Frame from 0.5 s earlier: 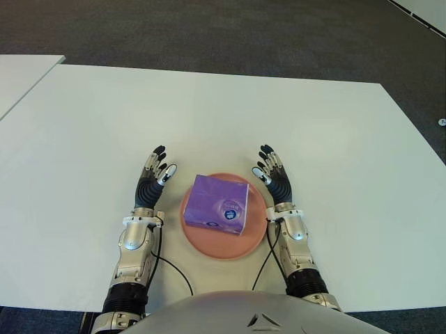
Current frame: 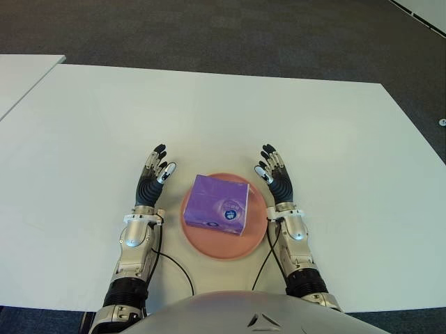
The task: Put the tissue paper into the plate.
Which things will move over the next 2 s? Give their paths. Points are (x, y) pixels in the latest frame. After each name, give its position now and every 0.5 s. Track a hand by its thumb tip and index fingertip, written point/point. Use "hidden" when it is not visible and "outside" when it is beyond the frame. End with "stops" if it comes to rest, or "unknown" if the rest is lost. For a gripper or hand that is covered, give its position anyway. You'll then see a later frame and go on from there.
right robot hand: (256, 167)/(268, 145) (259, 166)/(271, 144) (264, 164)/(277, 144) (269, 162)/(283, 143) (272, 161)/(287, 143)

